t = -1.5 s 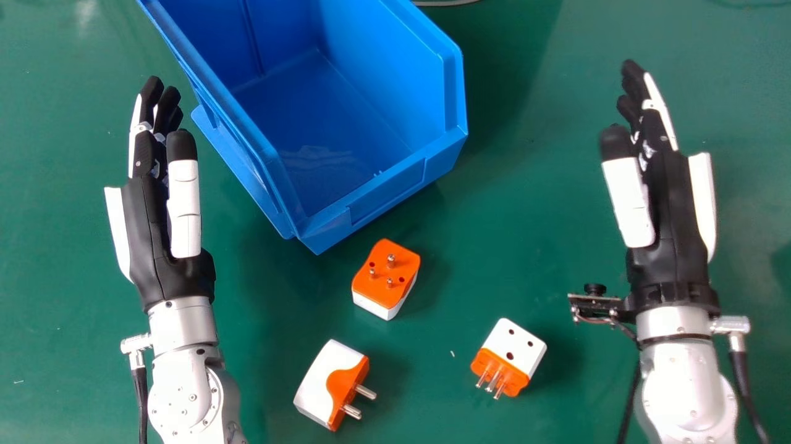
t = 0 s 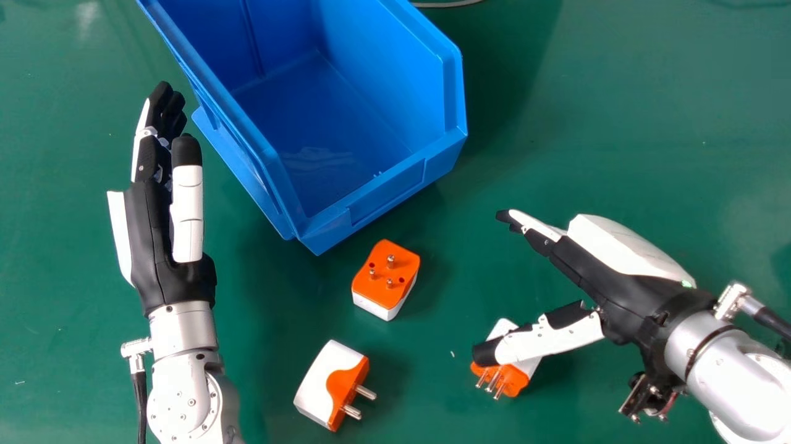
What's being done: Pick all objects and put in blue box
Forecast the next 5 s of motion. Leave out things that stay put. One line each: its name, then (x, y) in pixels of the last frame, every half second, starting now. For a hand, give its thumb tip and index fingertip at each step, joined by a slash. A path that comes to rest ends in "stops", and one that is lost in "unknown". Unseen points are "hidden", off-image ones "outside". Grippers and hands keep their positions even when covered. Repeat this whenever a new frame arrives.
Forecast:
white and orange plug adapter: (508, 358) (508, 358) (508, 358) (508, 358) (508, 358) (508, 358) (507, 357) (507, 353) (513, 350) (524, 343) (534, 336)
right robot hand: (477, 354)/(499, 216) (482, 376)/(503, 222) (466, 403)/(477, 244) (459, 413)/(468, 254) (453, 416)/(470, 262) (451, 416)/(473, 264) (452, 419)/(472, 264) (458, 417)/(473, 257) (468, 404)/(482, 241) (481, 389)/(488, 236) (490, 371)/(493, 270)

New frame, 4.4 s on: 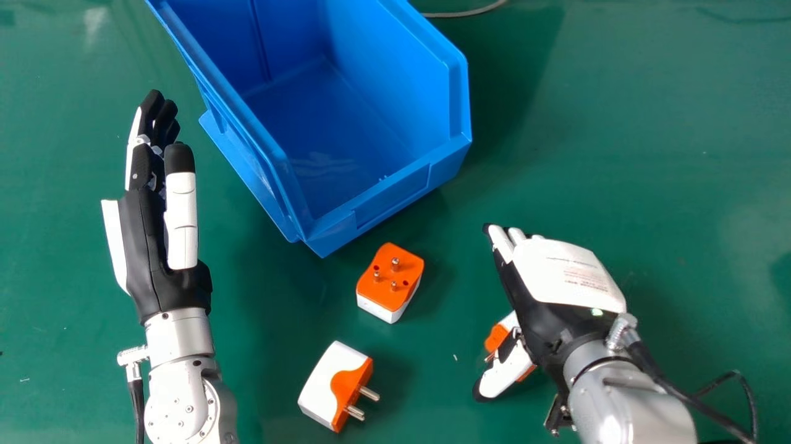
white and orange plug adapter: (522, 345) (533, 334) (541, 343) (536, 347) (535, 348) (540, 353) (547, 361) stops
right robot hand: (478, 393)/(487, 228) (492, 374)/(493, 265) (483, 363)/(492, 290) (469, 361)/(480, 298) (457, 356)/(474, 297) (467, 367)/(480, 298) (484, 399)/(492, 282) (484, 418)/(504, 245) (496, 423)/(528, 239) (511, 432)/(546, 245) (513, 440)/(541, 256)

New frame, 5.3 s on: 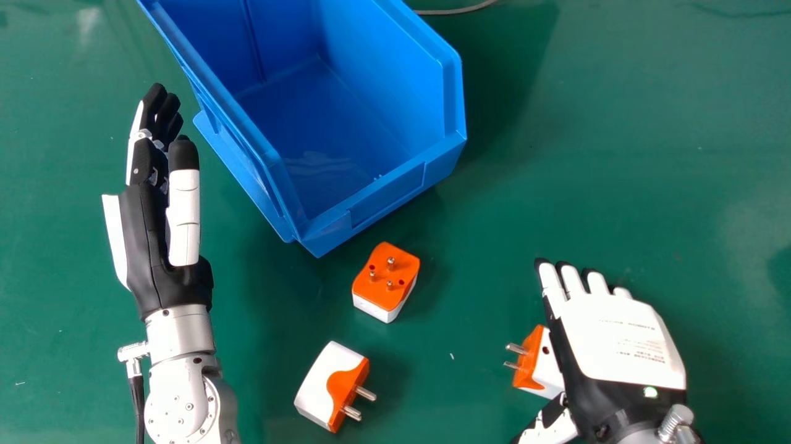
white and orange plug adapter: (545, 360) (545, 360) (545, 360) (544, 358) (544, 356) (538, 341) (524, 294) (503, 254) (483, 213) (451, 177) (411, 141)
right robot hand: (514, 443)/(539, 263) (514, 437)/(534, 263) (526, 434)/(523, 285) (528, 408)/(533, 314) (527, 400)/(534, 321) (515, 383)/(528, 306) (493, 331)/(515, 255) (470, 291)/(493, 212) (447, 250)/(471, 169) (415, 215)/(439, 129) (374, 181)/(396, 91)

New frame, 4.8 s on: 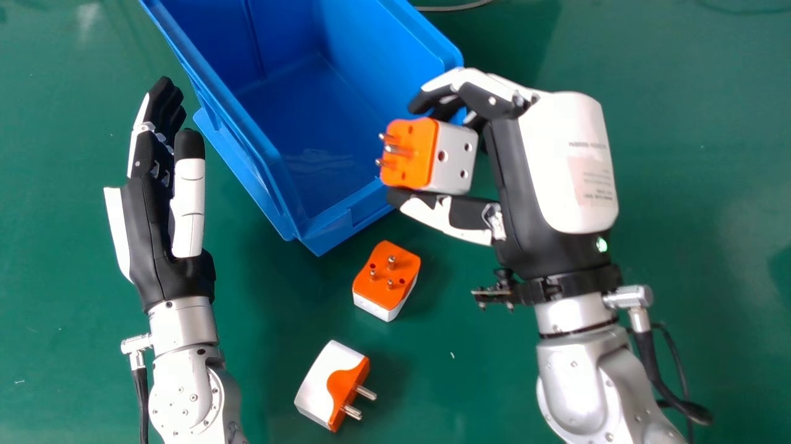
white and orange plug adapter: (428, 157) (382, 128) (338, 120) (321, 131) (318, 153) (312, 160) stops
right robot hand: (392, 196)/(415, 106) (348, 170)/(364, 80) (313, 164)/(318, 78) (304, 174)/(301, 97) (308, 193)/(295, 116) (306, 196)/(276, 78) (302, 187)/(278, 10) (343, 218)/(376, 21) (381, 271)/(429, 83) (392, 319)/(423, 166) (382, 342)/(407, 211)

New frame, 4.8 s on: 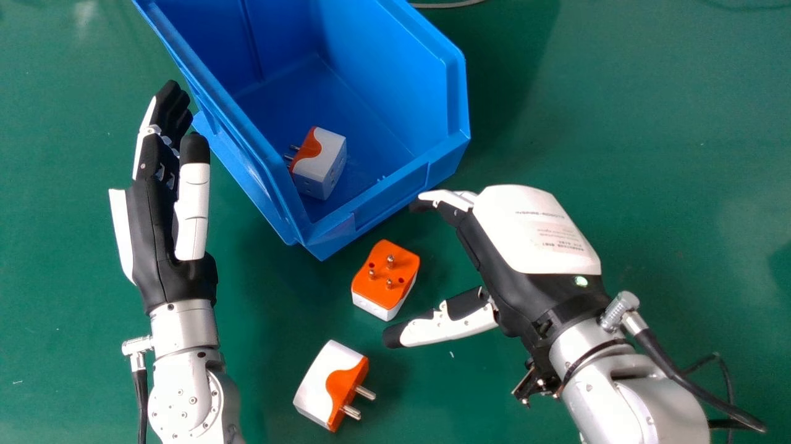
white and orange plug adapter: (315, 160) (315, 160) (315, 160) (314, 161) (312, 161) (307, 155) (302, 148) stops
white and orange plug adapter: (386, 280) (386, 280) (386, 280) (384, 280) (382, 280) (383, 280) (384, 280) (385, 307) (383, 309) (378, 310) (373, 312)
blue plastic bin: (311, 107) (311, 107) (311, 107) (310, 107) (306, 106) (302, 100) (298, 94) stops
right robot hand: (387, 338)/(413, 205) (374, 348)/(399, 221) (369, 345)/(390, 216) (364, 338)/(383, 213) (360, 330)/(379, 213) (364, 336)/(375, 224) (367, 342)/(372, 234) (396, 369)/(391, 269) (397, 372)/(392, 272) (393, 366)/(381, 269) (390, 364)/(370, 267)

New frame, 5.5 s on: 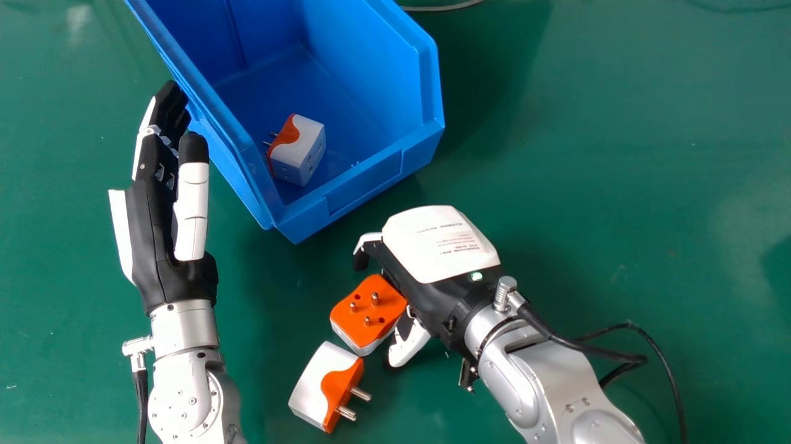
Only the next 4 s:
white and orange plug adapter: (367, 314) (367, 314) (367, 314) (369, 314) (370, 314) (370, 314) (361, 307) (346, 295) (342, 256)
right robot hand: (388, 361)/(360, 265) (388, 359)/(356, 260) (387, 358)/(351, 252) (377, 361)/(337, 253) (376, 365)/(338, 268) (373, 361)/(349, 280) (362, 350)/(346, 275) (344, 334)/(335, 259) (331, 294)/(334, 218)

